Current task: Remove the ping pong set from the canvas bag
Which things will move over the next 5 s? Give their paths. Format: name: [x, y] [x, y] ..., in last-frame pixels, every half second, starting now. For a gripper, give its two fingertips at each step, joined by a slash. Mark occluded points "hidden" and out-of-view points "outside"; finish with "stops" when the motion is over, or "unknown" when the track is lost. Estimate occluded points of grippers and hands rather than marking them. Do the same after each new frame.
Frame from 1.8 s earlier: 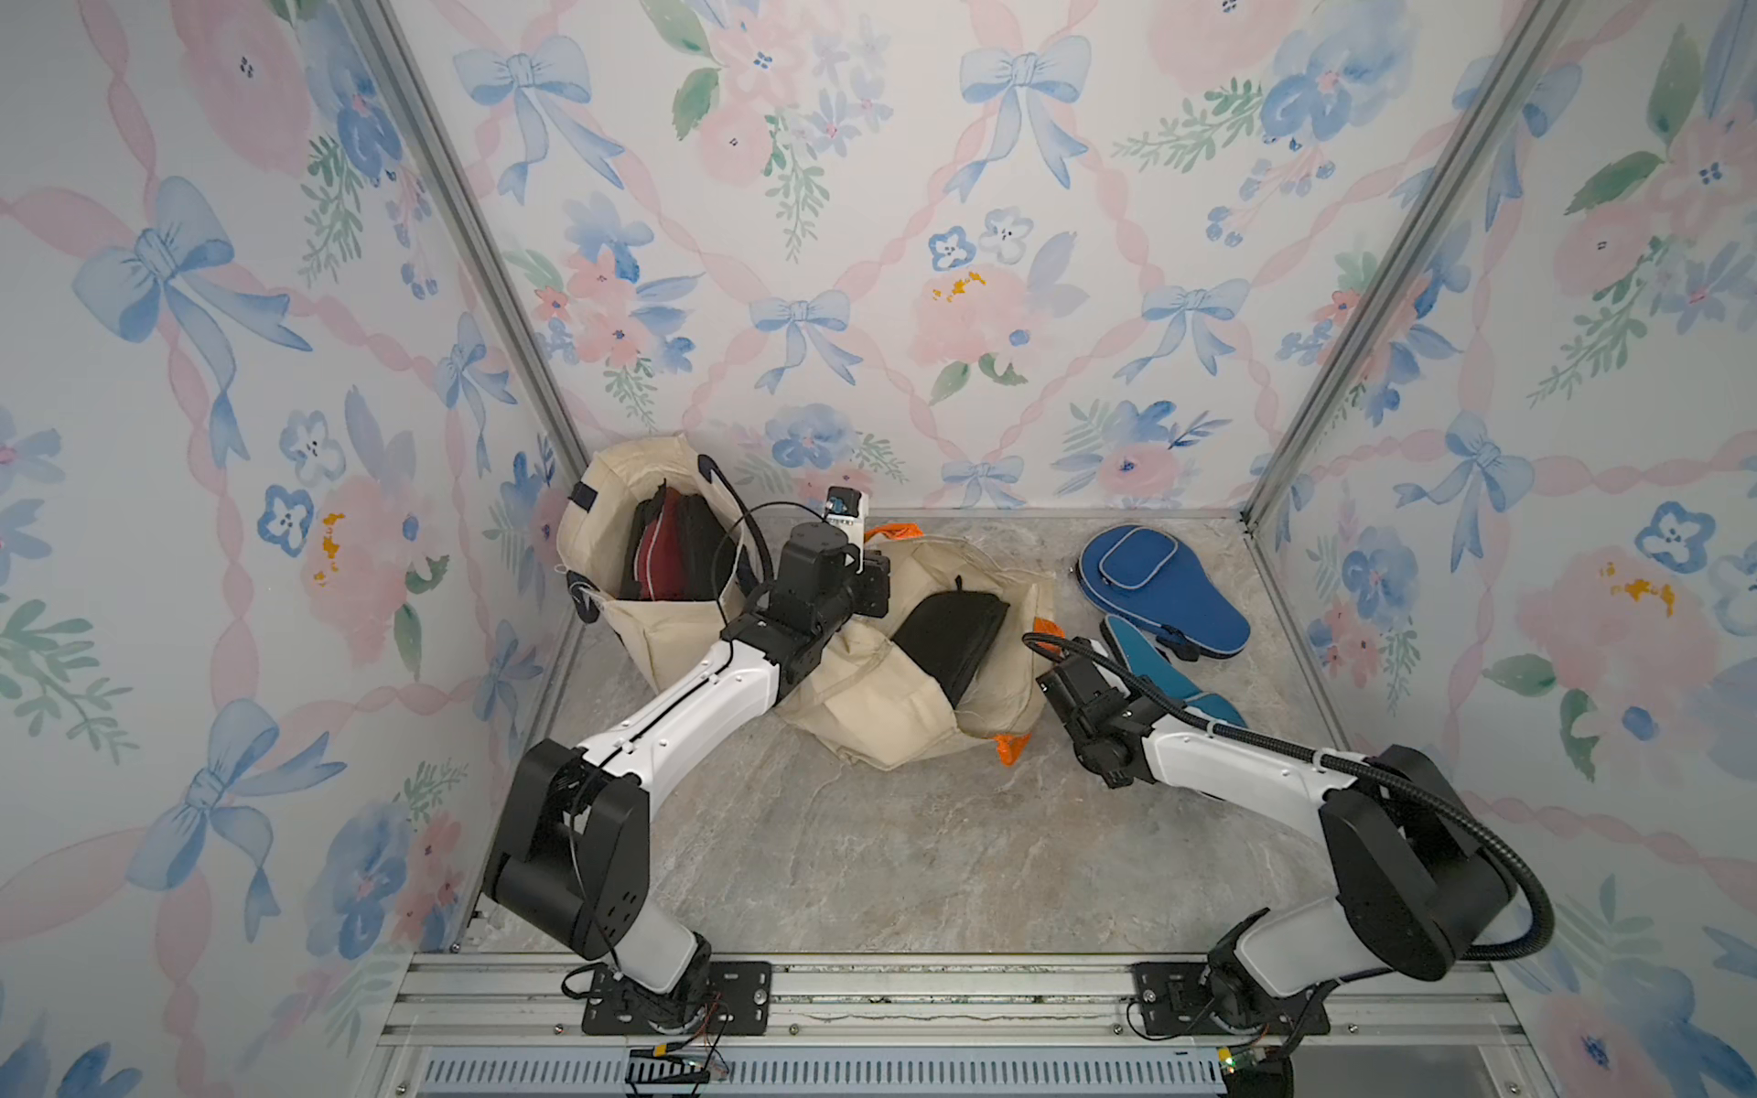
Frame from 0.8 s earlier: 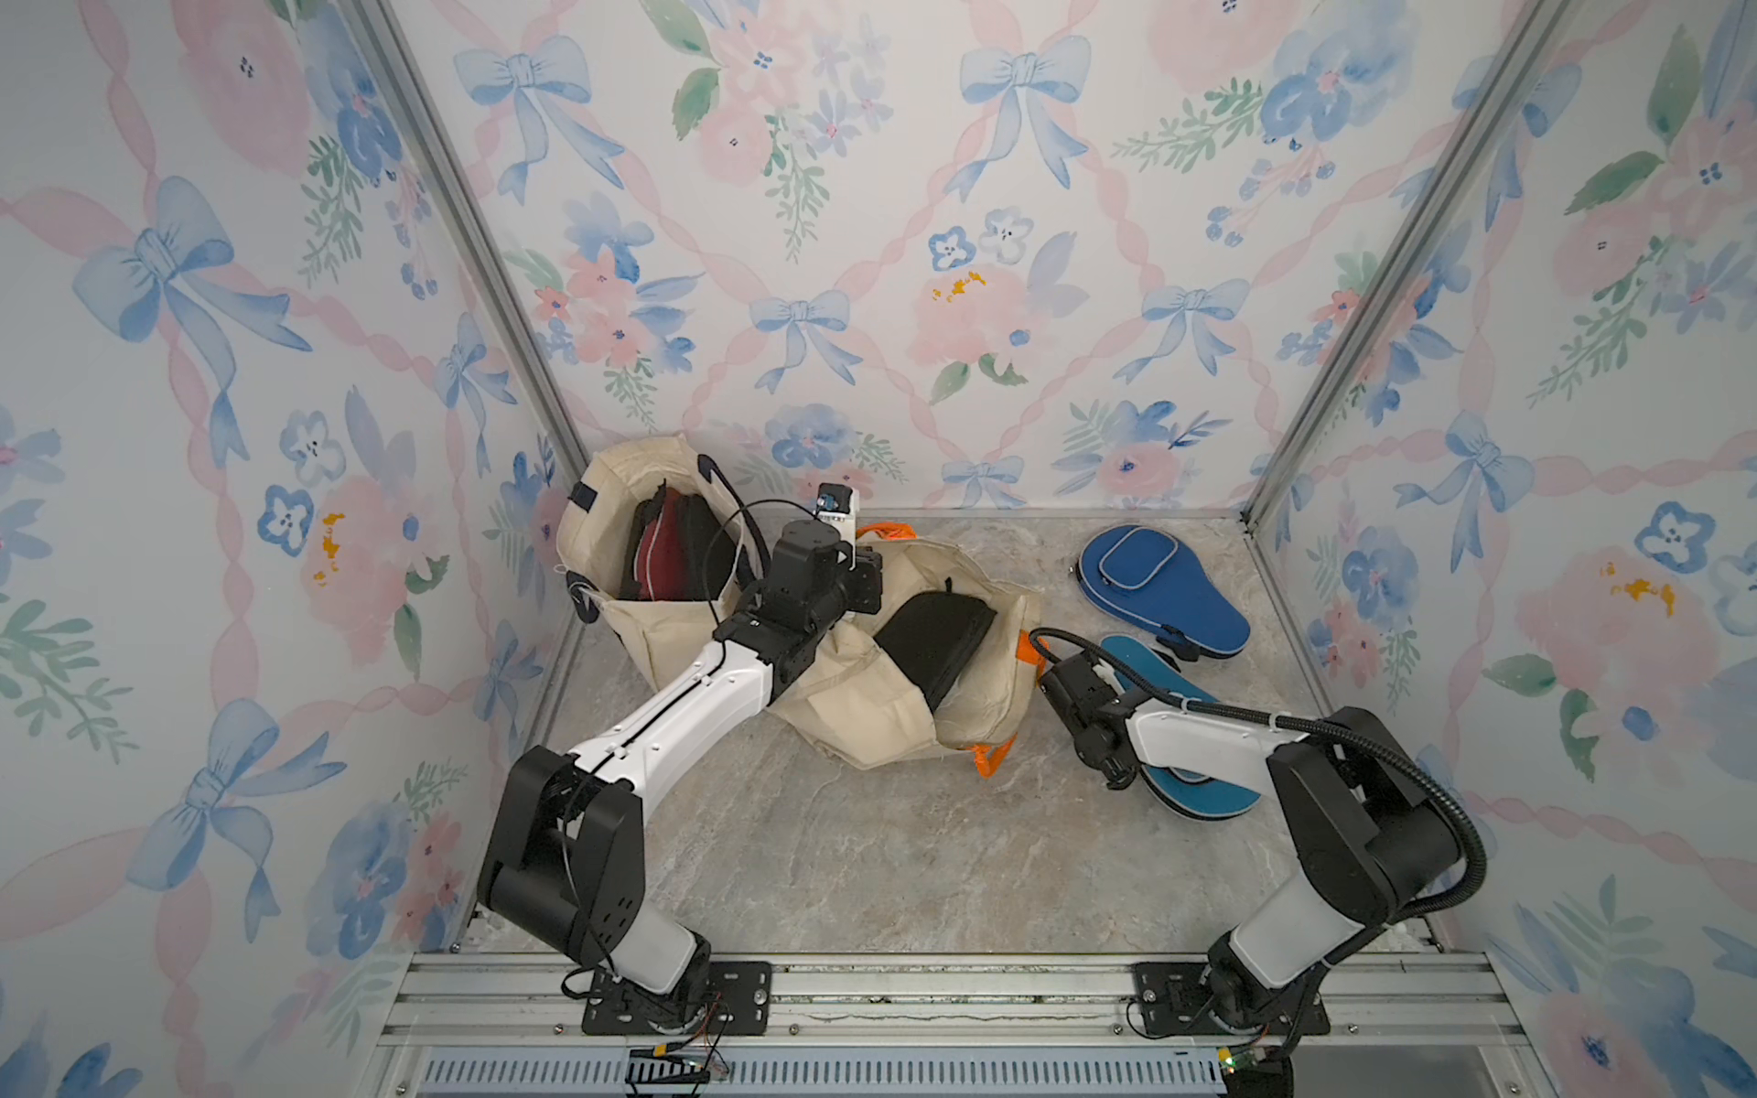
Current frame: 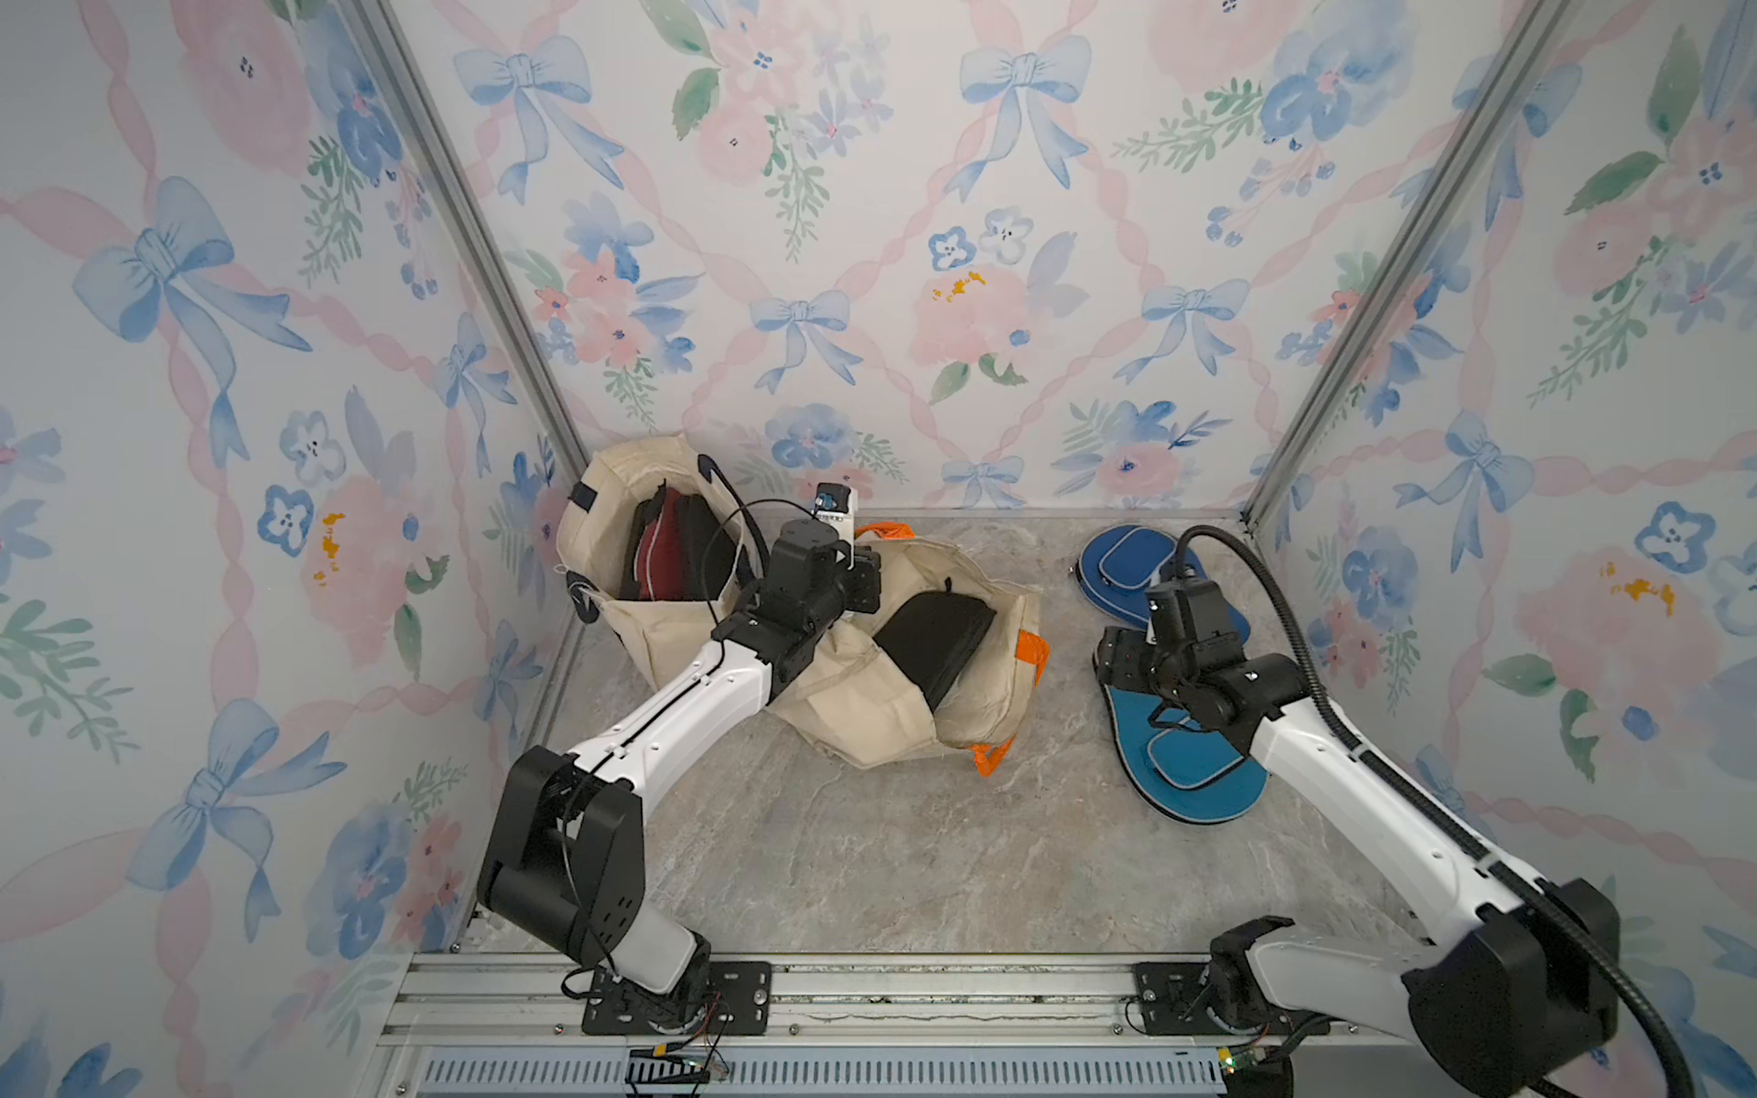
black paddle case: [925, 648] [925, 648] [931, 651] [932, 651] [933, 651] [933, 651] [945, 645] [958, 640] [1023, 601] [1108, 540] [1102, 508]
robot's left gripper: [867, 551]/[869, 551] [868, 552]/[870, 552] [887, 559]/[889, 559] [891, 561]/[893, 561] [898, 565]/[900, 565] [900, 566]/[902, 567] [900, 565]/[903, 566] [884, 557]/[885, 558] [869, 553]/[871, 553] stops
robot's right gripper: [1102, 649]/[1165, 658] [1027, 637]/[1083, 655] [947, 652]/[992, 677] [922, 677]/[961, 708] [899, 664]/[932, 695] [907, 662]/[920, 674] [925, 660]/[934, 665] [955, 653]/[965, 655] [1017, 621]/[1029, 621] [1100, 574]/[1115, 573] [1080, 534]/[1095, 532]

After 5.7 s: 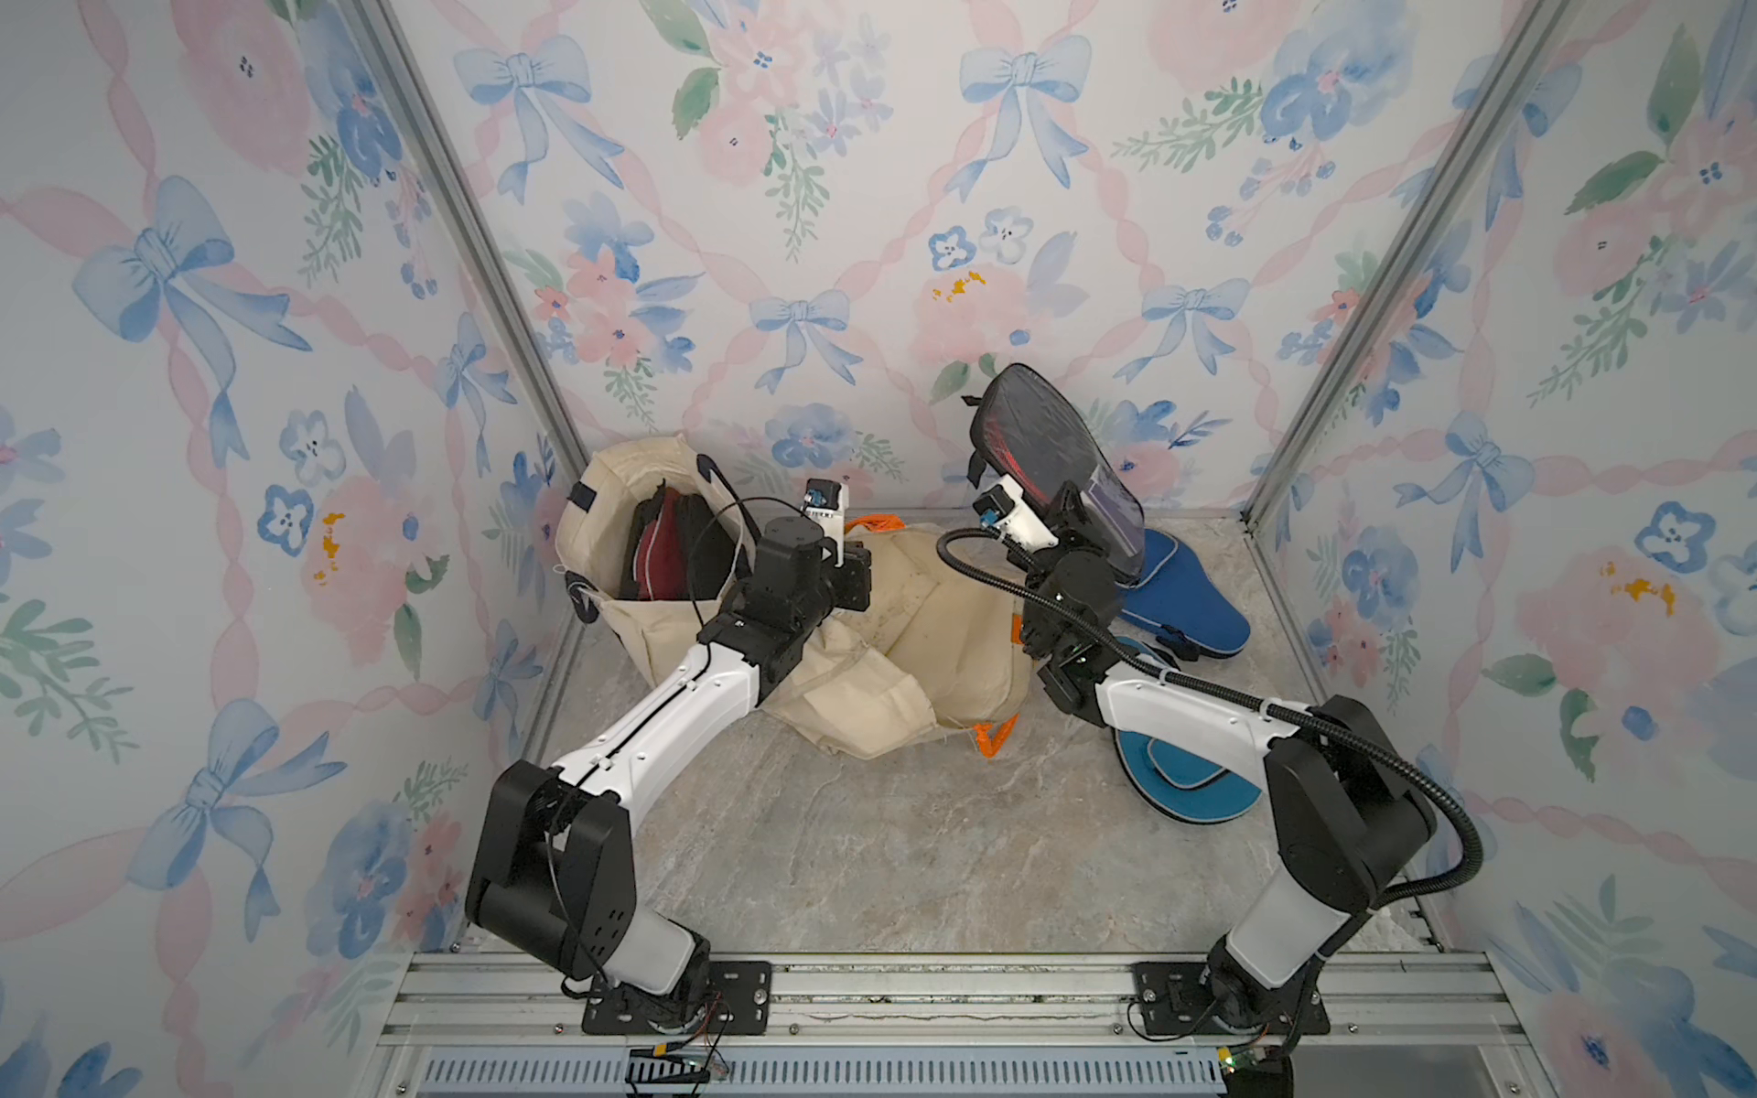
canvas bag with orange handles: [898, 642] [894, 627] [884, 596] [860, 568] [834, 520] [802, 489] [796, 497] [796, 500] [813, 508] [837, 527] [854, 541]
black paddle case: [1060, 475] [1081, 494] [1079, 513] [1049, 524] [1014, 536] [983, 549] [977, 549] [977, 560] stops
robot's left gripper: [859, 547]/[861, 547] [843, 533]/[845, 534] [807, 497]/[809, 497] [765, 465]/[767, 465] [720, 375]/[722, 375] [682, 322]/[684, 321] [686, 325]/[688, 325] [689, 328]/[691, 327] [718, 341]/[720, 340] [764, 372]/[766, 372] [792, 394]/[793, 393]
robot's right gripper: [1061, 490]/[1071, 485] [1087, 515]/[1097, 509] [1087, 535]/[1097, 529] [1060, 539]/[1069, 533] [1027, 557]/[1036, 551] [987, 572]/[992, 564] [977, 554]/[982, 546] [975, 576]/[988, 550] [973, 609]/[1010, 561] [968, 595]/[1023, 564] [997, 616]/[1048, 628]

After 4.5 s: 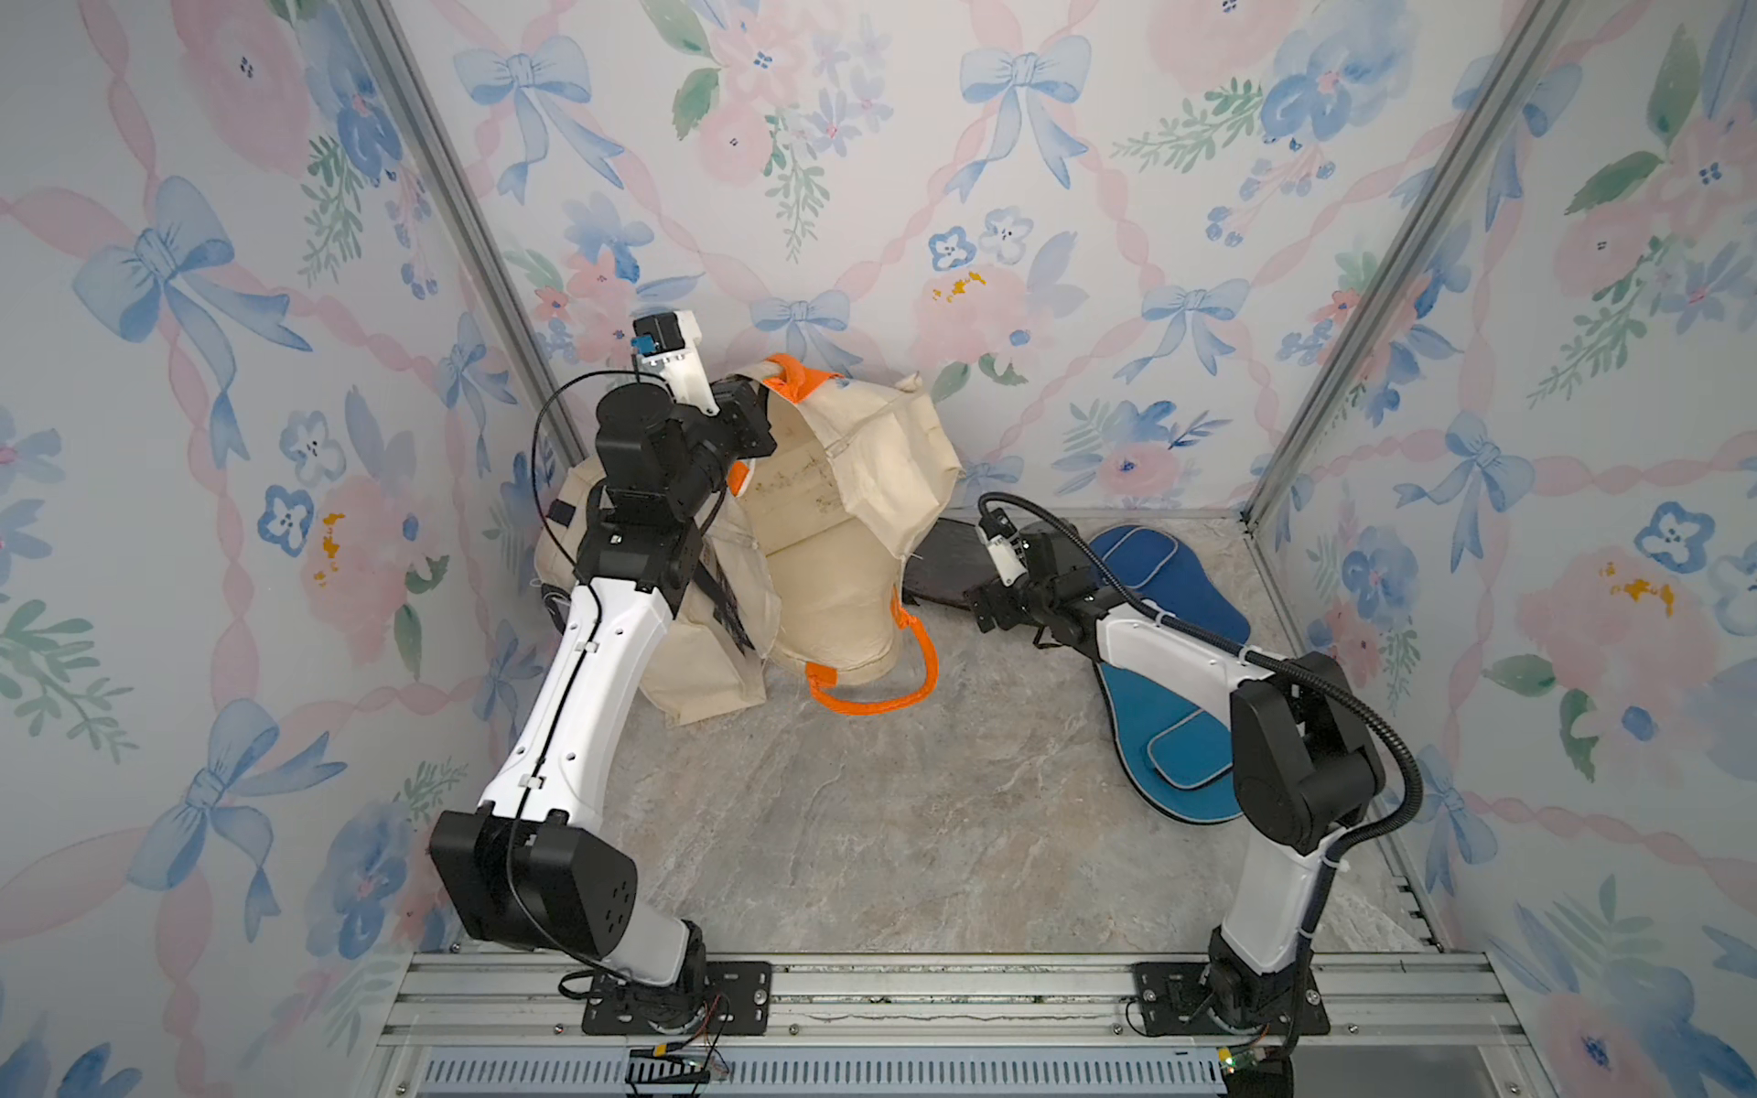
canvas bag with orange handles: [837, 527] [854, 541] [869, 548] [863, 547] [853, 538] [845, 534] [835, 535] [842, 542] [854, 549] [832, 563] [824, 568]
printed canvas bag with dark handles: [653, 582] [653, 582] [653, 582] [653, 582] [653, 582] [653, 582] [653, 582] [625, 594] [590, 609] stops
robot's left gripper: [764, 372]/[766, 371] [792, 393]/[793, 393] [818, 407]/[820, 407] [823, 404]/[824, 404] [808, 410]/[810, 410] [791, 446]/[793, 445] [791, 476]/[793, 476] [807, 480]/[809, 480] [805, 497]/[807, 497] [788, 507]/[789, 506] [780, 508]/[781, 507]
robot's right gripper: [968, 595]/[1022, 564] [997, 616]/[1048, 628] [942, 645]/[984, 643] [895, 624]/[926, 618] [895, 576]/[898, 575] [906, 514]/[908, 514] [896, 497]/[898, 498] [909, 532]/[911, 533] [921, 514]/[923, 515] [898, 507]/[899, 509] [882, 499]/[901, 519]

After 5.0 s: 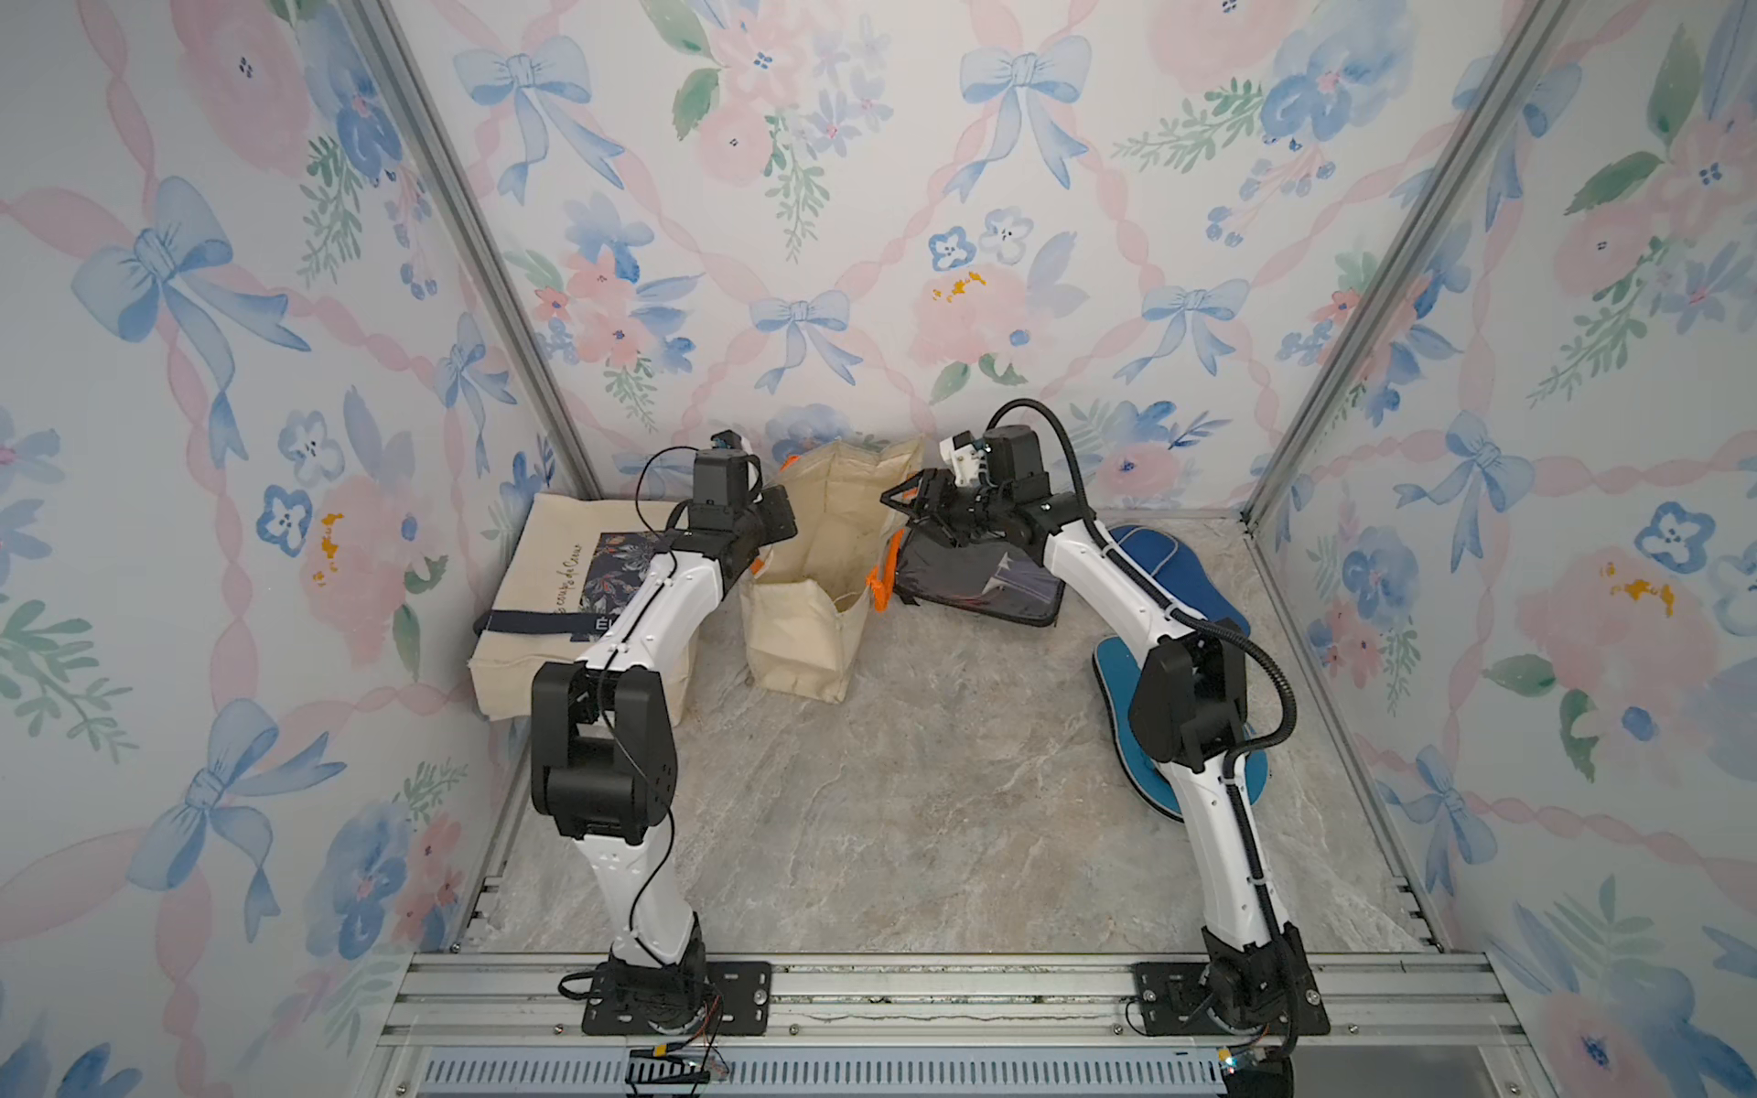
printed canvas bag with dark handles: [590, 609] [590, 609] [590, 609] [590, 609] [590, 609] [590, 609] [594, 608] [598, 607] [607, 601] [629, 590] [653, 581]
robot's left gripper: [780, 508]/[781, 507] [761, 490]/[803, 478] [697, 426]/[767, 411] [618, 517]/[683, 487] [568, 626]/[620, 575] [541, 671]/[578, 610] [547, 671]/[579, 614] [556, 664]/[575, 630] [565, 646]/[566, 644] [623, 583]/[625, 582] [662, 568]/[664, 568]
robot's right gripper: [882, 499]/[901, 520] [924, 504]/[971, 524] [942, 555]/[995, 561] [914, 580]/[972, 551] [914, 613]/[968, 577] [834, 733]/[860, 649] [826, 754]/[845, 668] [828, 757]/[846, 671] [829, 750]/[851, 666] [889, 654]/[938, 598] [926, 614]/[980, 580]

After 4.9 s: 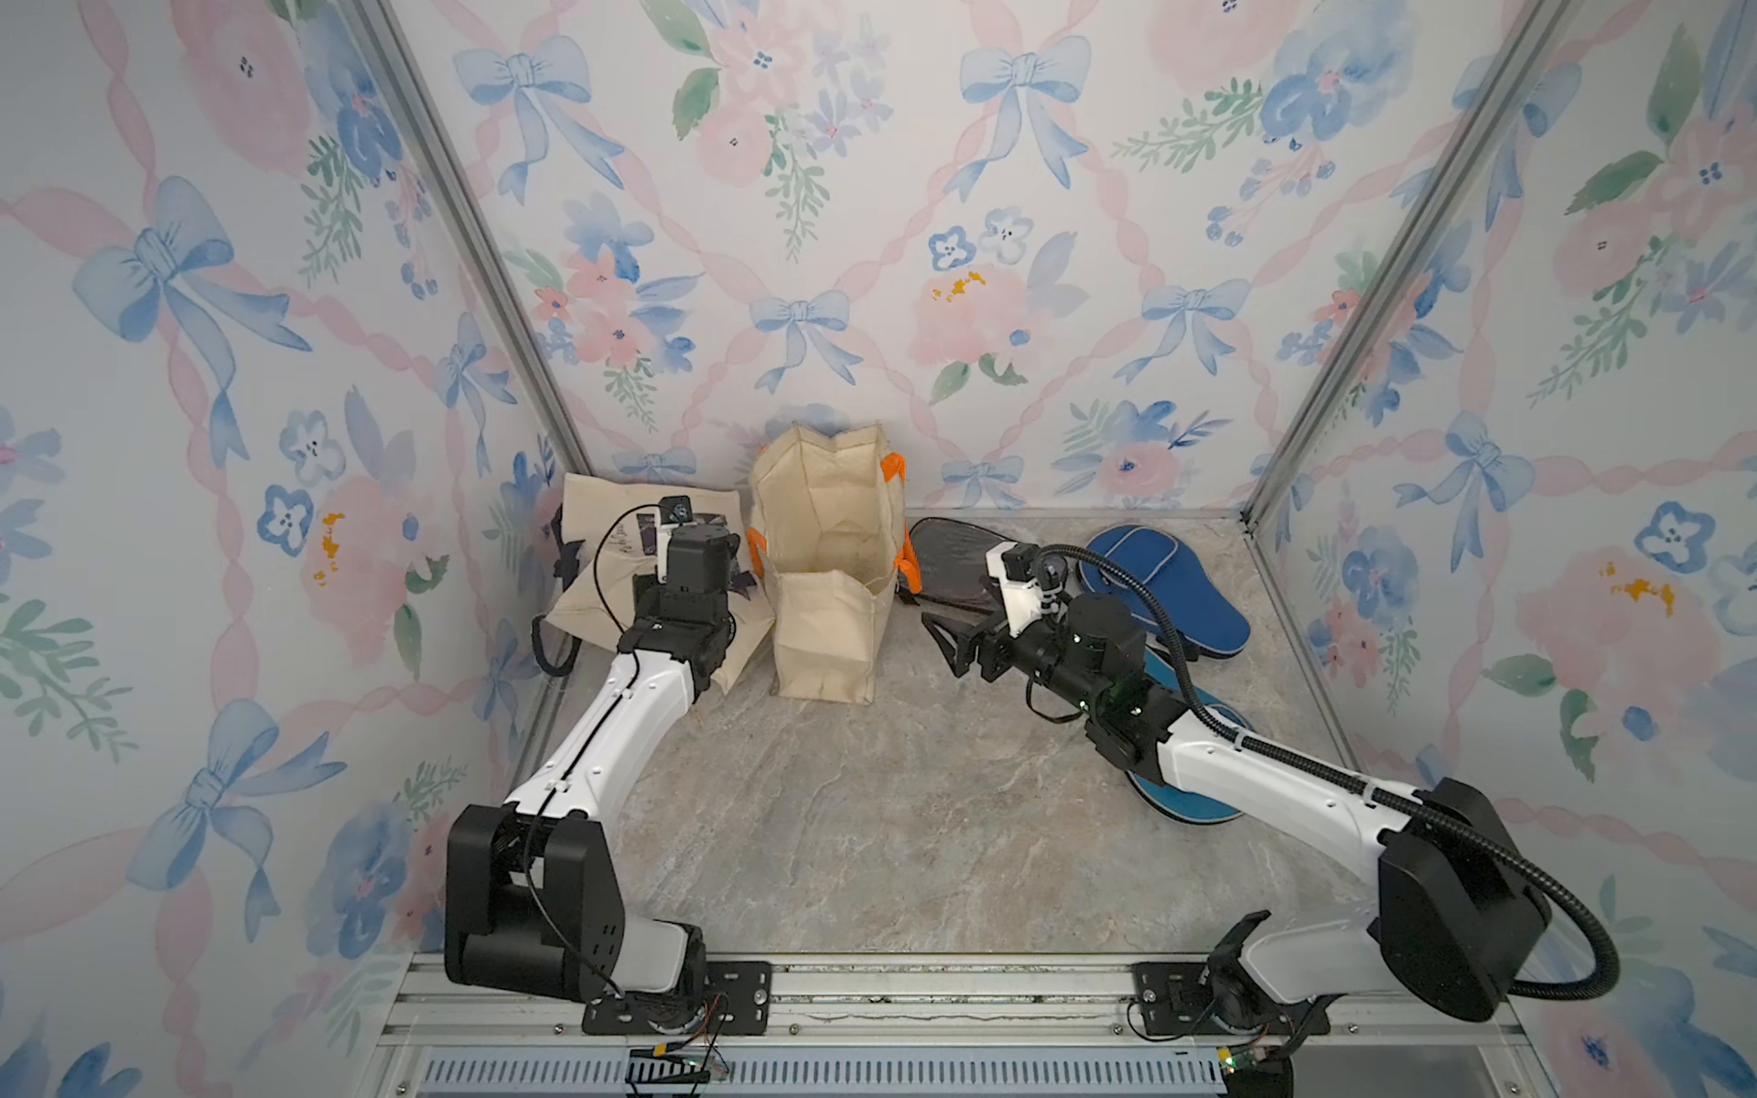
robot's left gripper: [664, 573]/[666, 572] [663, 561]/[665, 561] [673, 555]/[675, 555] [682, 564]/[684, 563] [683, 564]/[685, 564] [684, 535]/[687, 535] [703, 544]/[705, 544] [707, 560]/[709, 560] [718, 585]/[720, 585] [735, 624]/[738, 624] [739, 624]/[741, 624]
robot's right gripper: [926, 615]/[980, 580] [860, 676]/[908, 617] [754, 727]/[790, 656] [720, 691]/[753, 622] [722, 662]/[757, 598] [704, 660]/[741, 596] [700, 679]/[740, 619] [695, 694]/[737, 639] [694, 705]/[735, 656] [720, 712]/[757, 676] [750, 702]/[763, 692]

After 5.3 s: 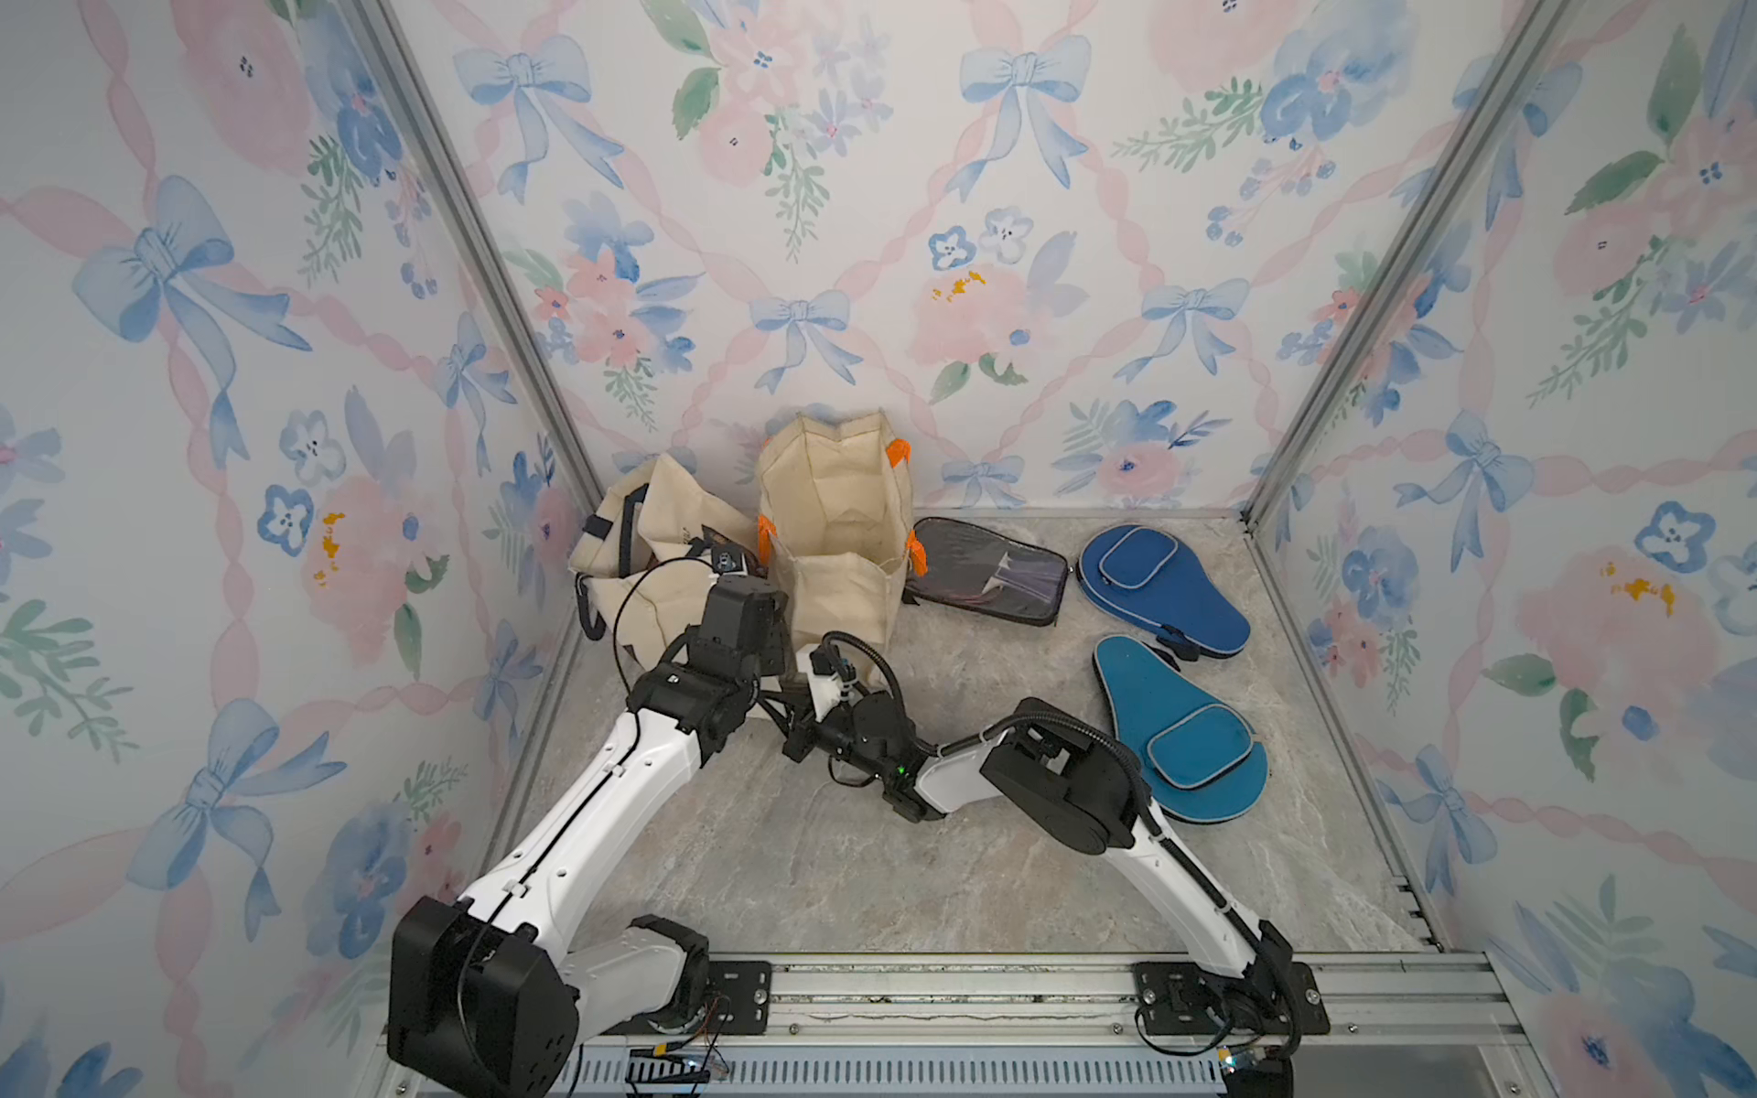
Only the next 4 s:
printed canvas bag with dark handles: [681, 596] [683, 602] [684, 604] [684, 604] [685, 604] [687, 603] [687, 595] [670, 606] [671, 631]
robot's left gripper: [743, 624]/[745, 624] [702, 490]/[764, 479] [575, 504]/[639, 478] [522, 557]/[579, 521] [551, 586]/[598, 551] [607, 583]/[618, 575] [628, 556]/[630, 554] [619, 513]/[622, 511] [636, 546]/[639, 545]
robot's right gripper: [756, 697]/[757, 696] [759, 706]/[759, 706] [759, 707]/[760, 707] [762, 705]/[762, 705] [762, 705]/[763, 705] [762, 706]/[763, 705] [767, 708]/[767, 708] [773, 730]/[804, 698] [784, 703]/[813, 662]

